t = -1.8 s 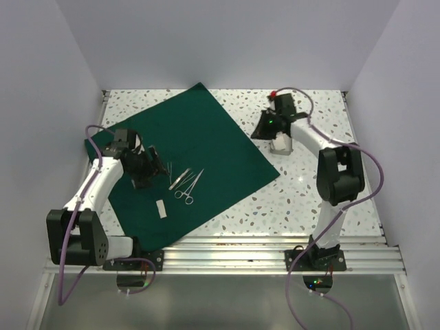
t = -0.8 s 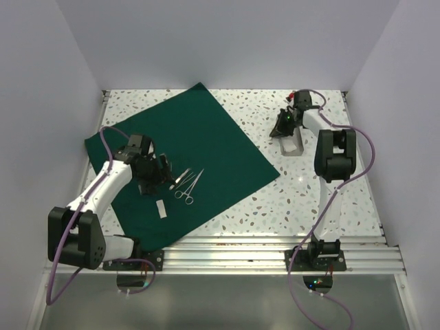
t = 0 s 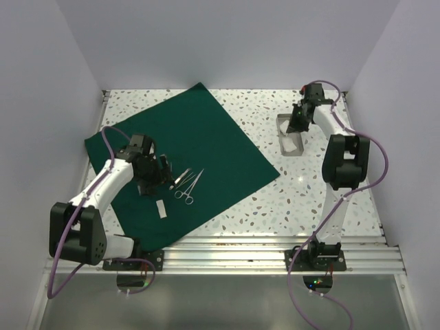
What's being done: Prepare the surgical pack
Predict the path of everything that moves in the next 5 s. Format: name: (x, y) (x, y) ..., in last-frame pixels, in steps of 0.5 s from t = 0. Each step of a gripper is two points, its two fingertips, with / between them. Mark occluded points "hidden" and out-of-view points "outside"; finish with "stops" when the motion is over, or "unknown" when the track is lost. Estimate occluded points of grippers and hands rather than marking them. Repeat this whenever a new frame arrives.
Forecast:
flat white strip: (161, 208) (161, 208) (161, 208) (161, 208) (161, 208) (163, 203) (173, 193) (182, 189) (186, 189) (223, 166) (287, 125)
robot's left gripper: (157, 193)/(175, 185) (154, 196)/(172, 188) (156, 207)/(172, 201) (156, 212)/(167, 208) (161, 211)/(166, 209) (159, 206)/(162, 204) (175, 188)/(177, 187) (184, 189)/(187, 188) (185, 189)/(188, 189) (173, 183)/(188, 179) (168, 182)/(182, 179)
robot's right gripper: (287, 132)/(287, 132) (286, 130)/(295, 131) (256, 132)/(266, 134) (241, 154)/(250, 155) (241, 158)/(251, 159) (234, 162)/(244, 163) (203, 161)/(212, 165) (183, 172)/(191, 175) (182, 183)/(184, 184) (208, 160)/(208, 160) (290, 115)/(290, 115)

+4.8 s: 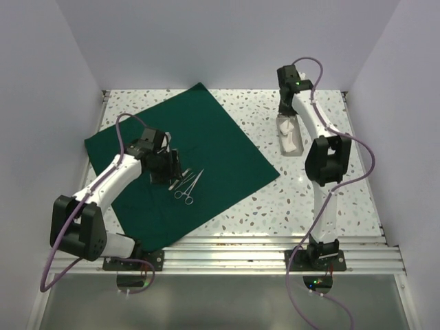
flat white strip: (287, 125) hidden (284, 135) (284, 135) hidden hidden hidden hidden hidden (284, 135) hidden
steel scalpel handle: (179, 179) (179, 179) (179, 179) (179, 179) (180, 179) (183, 173) (193, 152) (203, 158) (204, 157) (211, 154) (245, 143)
robot's left gripper: (168, 182)/(182, 179) (167, 179)/(182, 177) (177, 163)/(184, 163) (182, 169)/(186, 169) (184, 169)/(189, 170) (187, 167)/(187, 167) (196, 141)/(196, 141) (203, 147)/(203, 147) (204, 146)/(204, 146) (205, 145)/(205, 145) (182, 150)/(191, 146)
robot's right gripper: (289, 116)/(289, 116) (283, 126)/(289, 125) (273, 128)/(288, 127) (263, 131)/(279, 132) (261, 139)/(277, 141) (256, 141)/(271, 143) (209, 156)/(222, 156) (203, 155)/(213, 156) (200, 156)/(210, 157) (204, 158)/(204, 158) (252, 139)/(252, 139)

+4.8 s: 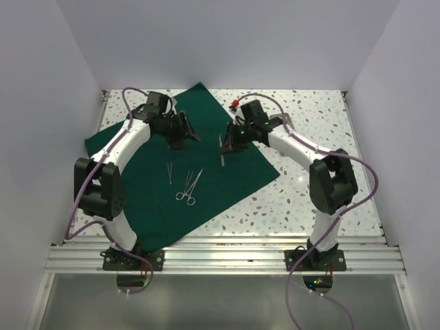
metal tray: (285, 135) (285, 135) (285, 135) (285, 135) (285, 135) (285, 135) (285, 135) (285, 135) (286, 134) (290, 133) (294, 136)
small white packet: hidden (282, 137) (282, 137) (282, 137) hidden hidden hidden hidden hidden (286, 136) (291, 138)
flat white strip: hidden (284, 135) (284, 135) (284, 135) hidden hidden hidden (284, 135) hidden (289, 133) (294, 136)
steel scalpel handle: (221, 151) (285, 131) (287, 136) (287, 137) (287, 137) hidden hidden (287, 137) hidden (291, 136) (296, 138)
thin steel tweezers: (188, 181) (188, 181) (188, 181) (188, 181) (188, 181) (194, 174) (208, 160) (222, 149) (245, 135) (275, 110) (283, 113)
robot's left gripper: (188, 147)/(200, 140) (185, 164)/(196, 161) (183, 172)/(196, 170) (185, 179)/(194, 178) (187, 181)/(188, 181) (198, 172)/(198, 172) (220, 153)/(220, 153) (218, 151)/(219, 150) (178, 155)/(191, 150) (164, 167)/(180, 163) (162, 170)/(178, 167)
robot's right gripper: (221, 152)/(221, 152) (285, 131)/(285, 131) (282, 136)/(291, 135) (264, 130)/(273, 130) (254, 150)/(263, 151) (231, 156)/(241, 159) (209, 160)/(215, 163) (213, 164)/(213, 164) (259, 135)/(259, 135) (281, 134)/(281, 134) (287, 137)/(287, 137)

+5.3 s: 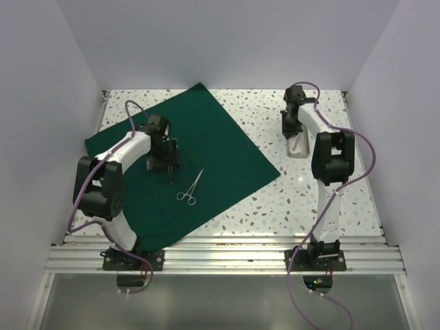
thin steel tweezers: (287, 114) (287, 124) (284, 133) (283, 138) stops
robot's left gripper: (161, 172)/(178, 168) (161, 172)/(178, 168) (161, 173)/(178, 170) (160, 175)/(177, 172) (159, 177)/(176, 174) (160, 180)/(174, 178) (164, 178)/(168, 178) (164, 176)/(170, 175) (166, 170)/(171, 168) (167, 172)/(170, 171) (166, 176)/(168, 175)
robot's right gripper: (287, 138)/(287, 138) (284, 133)/(284, 133) (279, 133)/(280, 133) (284, 137)/(284, 137) (283, 139)/(289, 140) (275, 131)/(284, 133) (253, 150)/(261, 151) (249, 152)/(258, 153) (249, 152)/(258, 153) stops

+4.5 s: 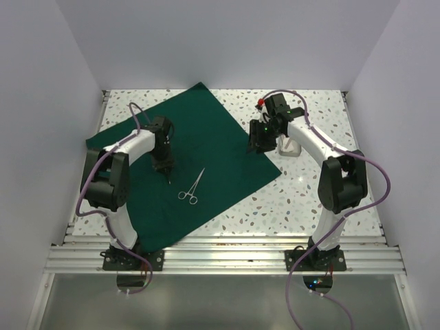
pointed steel tweezers: (167, 173) (167, 173) (185, 167) (206, 166) (218, 163) (286, 134) (287, 136) hidden hidden hidden hidden
robot's left gripper: (166, 173)/(169, 172) (167, 176)/(168, 176) (184, 167)/(184, 167) (211, 169)/(211, 169) (205, 164)/(214, 162) (200, 162)/(203, 162) (197, 169)/(201, 169) (196, 174)/(202, 175) (196, 178)/(201, 179) stops
robot's right gripper: (247, 152)/(256, 152) (245, 153)/(254, 154) (230, 149)/(240, 152) (204, 156)/(212, 161) (213, 158)/(213, 158) (290, 126)/(290, 126) (286, 131)/(294, 131) (274, 126)/(285, 127) (266, 146)/(277, 147) (252, 147)/(262, 148) (227, 167)/(234, 170)

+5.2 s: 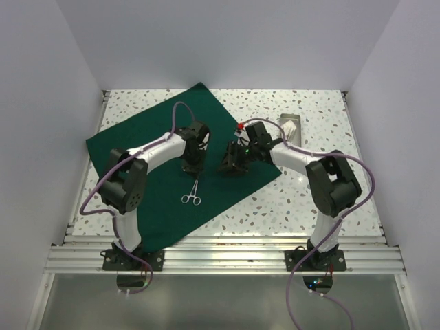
ring-handled steel forceps: (194, 189) (195, 189) (195, 188) (199, 179) (267, 117) (291, 136) stops
robot's left gripper: (198, 177)/(198, 177) (199, 177)/(199, 177) (198, 176)/(198, 176) (176, 162)/(196, 161) (164, 152)/(185, 149) (167, 160)/(187, 158) (169, 161)/(188, 159) (169, 162)/(189, 159) (170, 162)/(189, 160) (169, 167)/(188, 165) (168, 168)/(187, 165)
robot's right gripper: (218, 171)/(225, 174) (200, 188)/(208, 192) (192, 196)/(195, 197) (197, 191)/(198, 191) (259, 123)/(259, 123) (288, 144)/(288, 144) (286, 139)/(289, 140) (290, 140)/(298, 141) (297, 137)/(304, 138) stops

